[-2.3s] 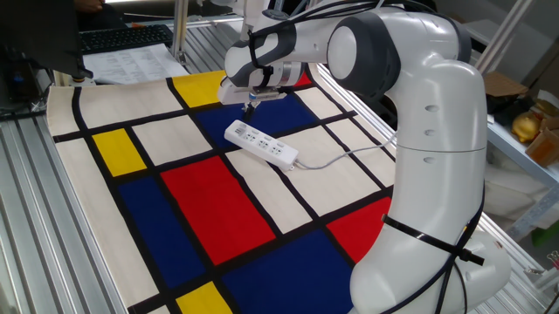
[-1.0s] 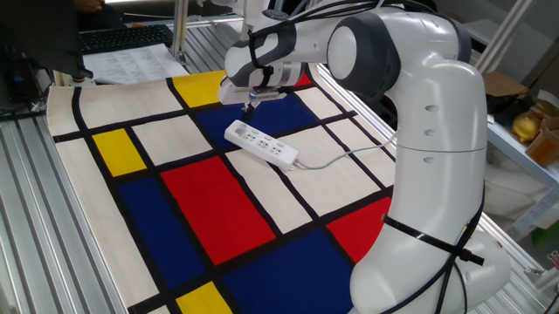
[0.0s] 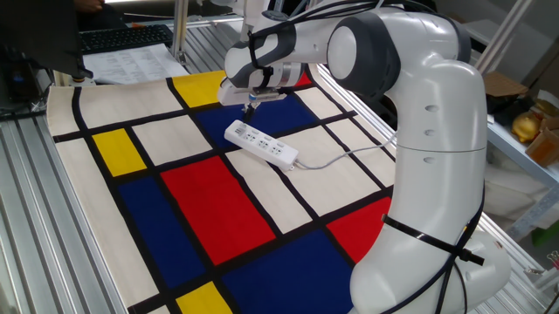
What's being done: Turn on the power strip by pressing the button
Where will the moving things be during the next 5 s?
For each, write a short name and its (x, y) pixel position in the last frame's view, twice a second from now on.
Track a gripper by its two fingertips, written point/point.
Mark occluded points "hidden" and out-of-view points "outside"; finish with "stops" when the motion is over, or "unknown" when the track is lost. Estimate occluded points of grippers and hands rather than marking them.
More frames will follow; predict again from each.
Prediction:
robot gripper: (244, 122)/(247, 122) (242, 124)/(245, 124) (239, 124)/(242, 124) (242, 124)/(245, 124) (245, 124)/(248, 124) (248, 124)/(252, 124) (255, 124)/(259, 124) (253, 124)/(257, 124) (250, 120)/(253, 120) (251, 119)/(254, 119) (245, 120)/(258, 118)

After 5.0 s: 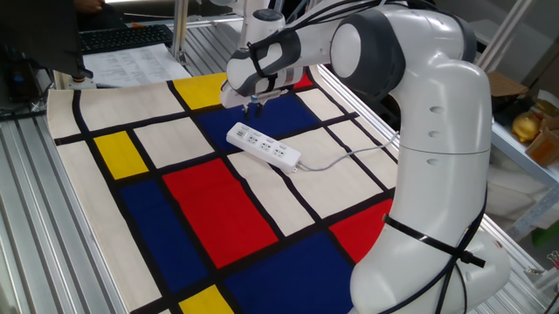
robot gripper: (245, 120)/(258, 118) (237, 123)/(266, 115) (237, 123)/(266, 115) (237, 123)/(266, 115) (240, 125)/(268, 117) (243, 126)/(270, 119) (242, 128)/(270, 120) (242, 129)/(270, 120) (243, 128)/(271, 120) stops

